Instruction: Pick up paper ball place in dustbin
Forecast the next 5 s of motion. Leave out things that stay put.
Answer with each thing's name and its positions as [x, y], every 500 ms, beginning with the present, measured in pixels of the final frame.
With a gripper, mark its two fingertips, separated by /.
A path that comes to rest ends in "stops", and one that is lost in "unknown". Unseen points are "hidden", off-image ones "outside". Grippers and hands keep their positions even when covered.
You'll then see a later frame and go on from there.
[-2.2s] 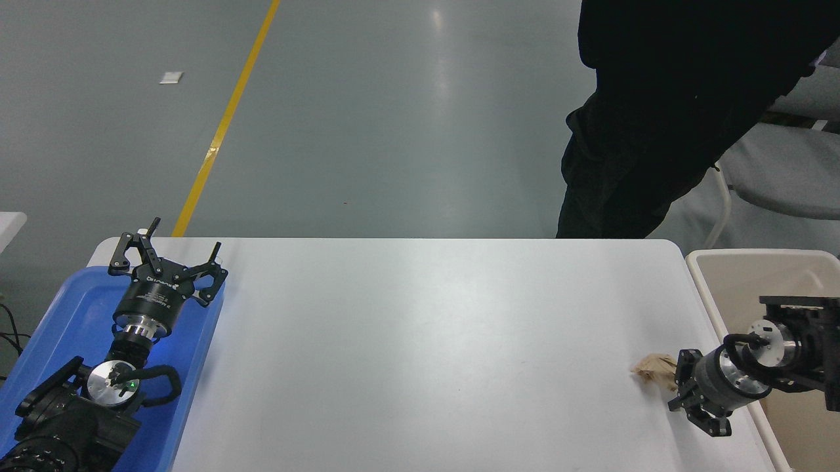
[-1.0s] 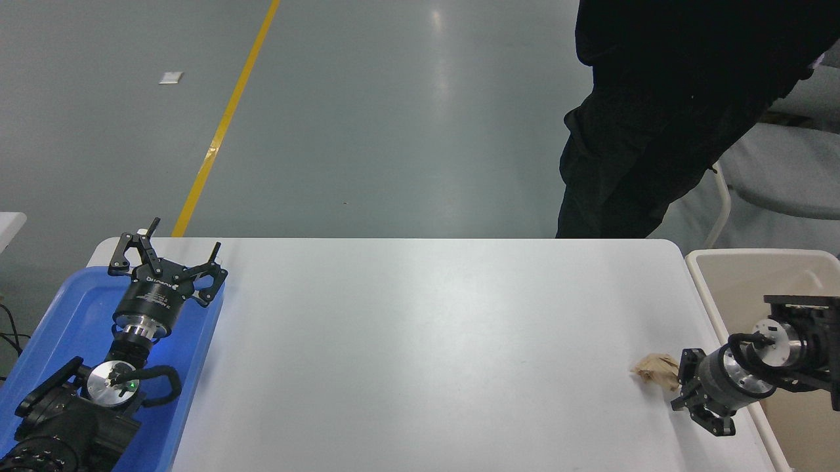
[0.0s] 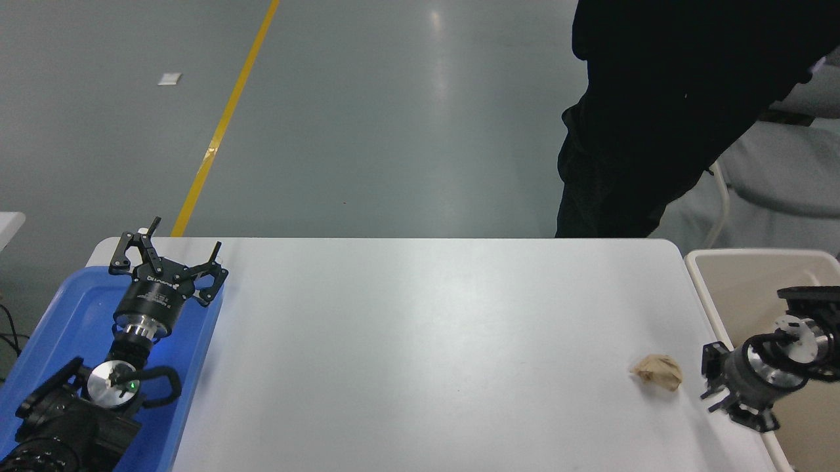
robot's right gripper: [700, 376]/[733, 431] [714, 335]/[778, 378] [700, 291]/[780, 323] [686, 240]/[771, 266] [691, 218]/[774, 232] [699, 229]/[776, 242] [679, 277]/[745, 288] [654, 330]/[711, 341] [639, 348]/[694, 362] [642, 355]/[691, 368] [659, 363]/[678, 368]

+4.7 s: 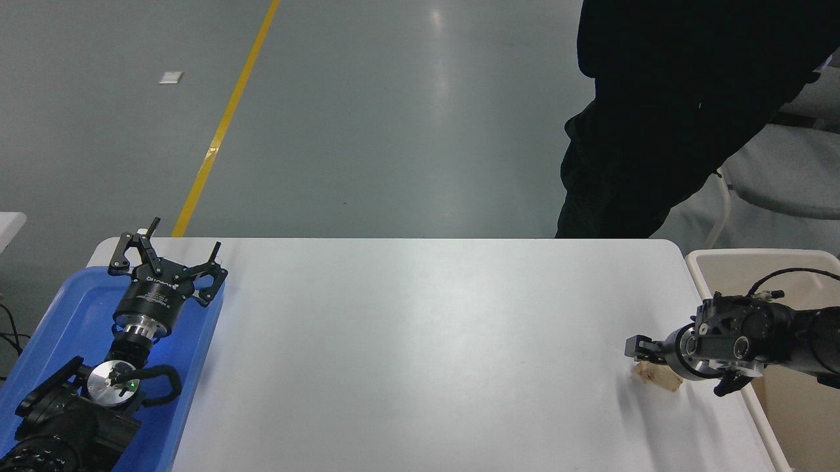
crumpled brown paper ball: [659, 372] [664, 375] [672, 362] [670, 332] [676, 283] [711, 255] [800, 258] [834, 279] [825, 326] [819, 350] [798, 363]
robot's right gripper: [646, 356]/[687, 367] [668, 370]/[668, 370] [668, 364]/[668, 364] [674, 336]/[674, 336] [671, 275]/[671, 275] [686, 250]/[686, 250] [794, 253]/[794, 253] outside [831, 318]/[831, 318] [827, 347]/[827, 347] [819, 320]/outside

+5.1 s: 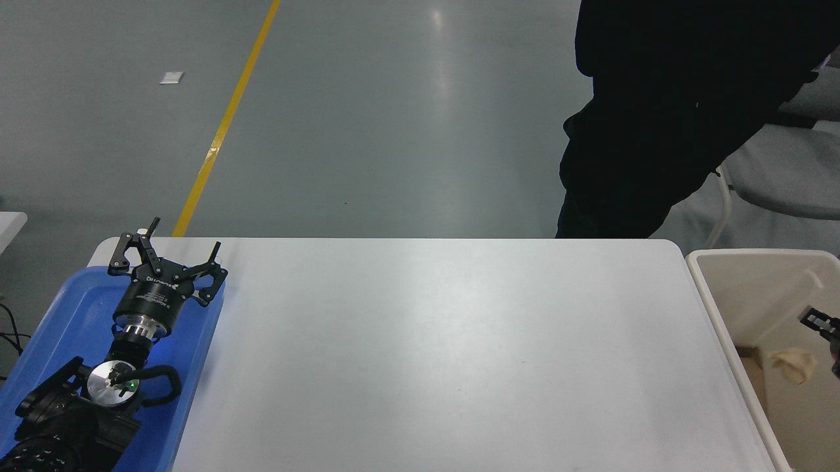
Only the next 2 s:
robot's right gripper: [822, 318]/outside [818, 308]/outside [787, 278]/outside [732, 269]/[795, 297] [646, 273]/[714, 289]

